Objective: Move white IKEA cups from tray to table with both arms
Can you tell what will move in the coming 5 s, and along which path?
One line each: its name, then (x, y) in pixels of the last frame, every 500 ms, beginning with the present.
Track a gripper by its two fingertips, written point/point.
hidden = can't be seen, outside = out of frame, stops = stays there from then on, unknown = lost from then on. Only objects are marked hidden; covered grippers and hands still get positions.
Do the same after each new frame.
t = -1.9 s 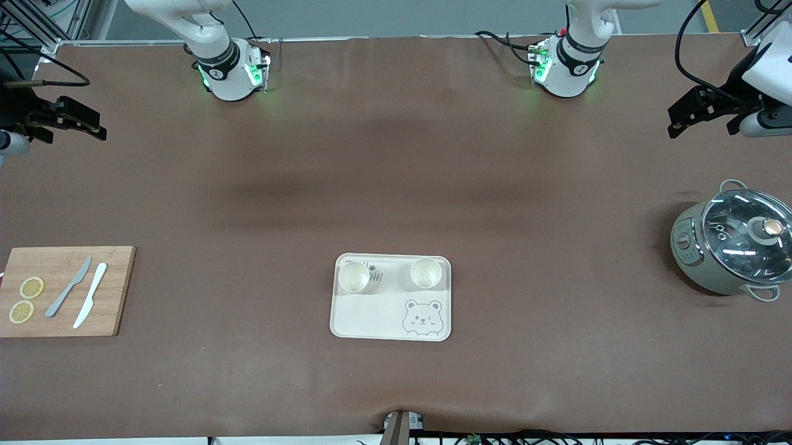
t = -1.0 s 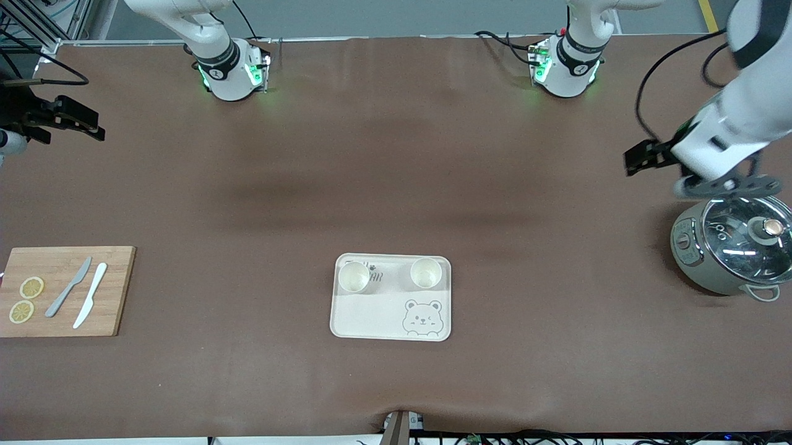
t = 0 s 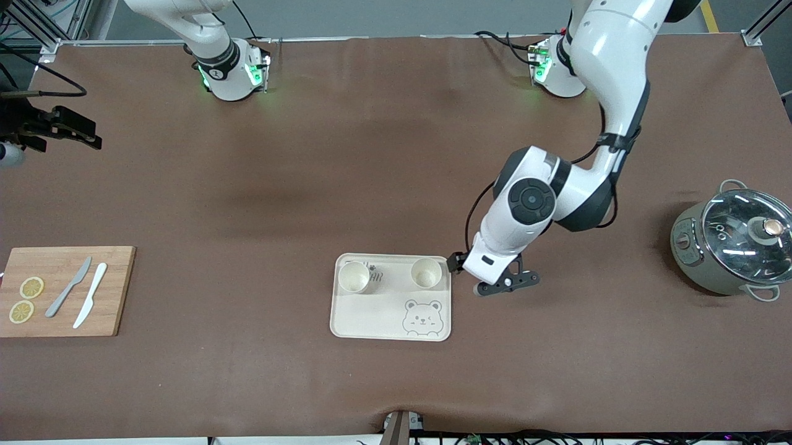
white cup: (426, 273) (426, 273) (426, 273) (431, 276) (460, 289) (510, 294) (566, 284) (592, 275) (593, 271) (591, 267) (590, 265)
white cup: (354, 277) (354, 277) (354, 277) (354, 277) (354, 277) (354, 277) (354, 277) (354, 277) (354, 274) (354, 270) (338, 264)
robot's left gripper: (458, 270)/(493, 262) (435, 280)/(467, 271) (431, 274)/(453, 268) (441, 274)/(442, 274) (454, 286)/(455, 286) (519, 290)/(520, 290) (577, 276)/(578, 276) (605, 268)/(606, 267) (599, 264)/(601, 262) (600, 269)/(622, 255) (625, 263)/(659, 246)
robot's right gripper: (48, 147)/(100, 145) (72, 167)/(120, 165) (101, 181)/(146, 181) (149, 192)/(189, 197) (209, 206)/(247, 215) (252, 227)/(287, 236) (296, 244)/(328, 254) (312, 256)/(341, 266) (331, 268)/(346, 273) (345, 269)/(347, 270) (331, 257)/(331, 257)

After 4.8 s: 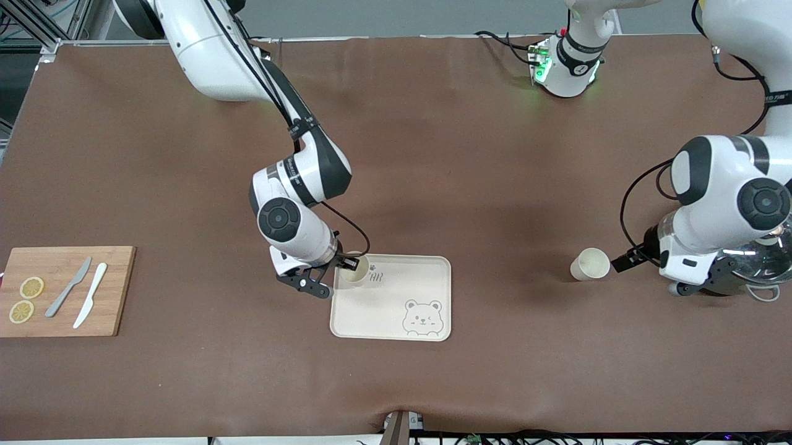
white cup: (354, 268) (307, 255) (256, 237) (211, 228) (196, 223) (189, 220) (183, 216) stops
robot's left gripper: (617, 265)/(649, 247) (639, 248)/(678, 234) (655, 212)/(700, 200) (659, 187)/(711, 180) (651, 183)/(706, 178) (644, 163)/(701, 162) (642, 163)/(697, 164) (649, 168)/(704, 167) (657, 163)/(712, 162) stops
robot's right gripper: (342, 263)/(343, 263) (299, 252)/(300, 252) (241, 232)/(242, 232) (193, 226)/(194, 226) (171, 219)/(172, 219) (167, 215)/(169, 215) (155, 211)/(174, 209) (123, 214)/(159, 210) (79, 209)/(123, 202) (29, 185)/(81, 177) (9, 138)/(63, 131)

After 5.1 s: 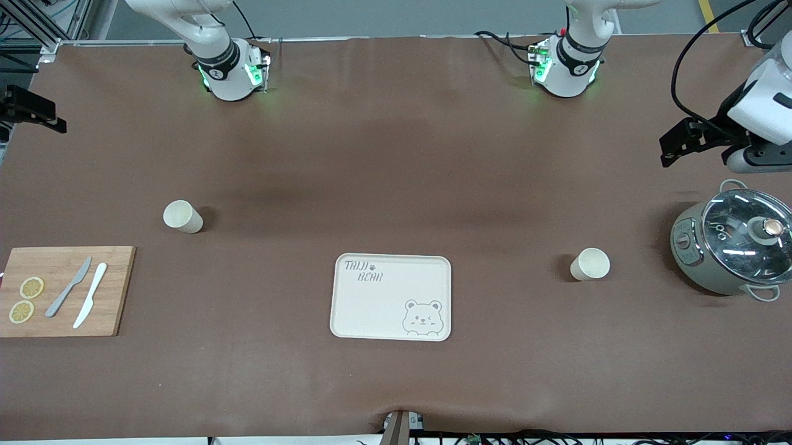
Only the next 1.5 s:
robot's left gripper: (664, 163)/(720, 161) (687, 161)/(741, 160) (691, 147)/(746, 145) (680, 147)/(735, 147)
robot's right gripper: (11, 136)/(64, 128) (23, 136)/(73, 129) (17, 140)/(67, 135) (23, 148)/(75, 140)

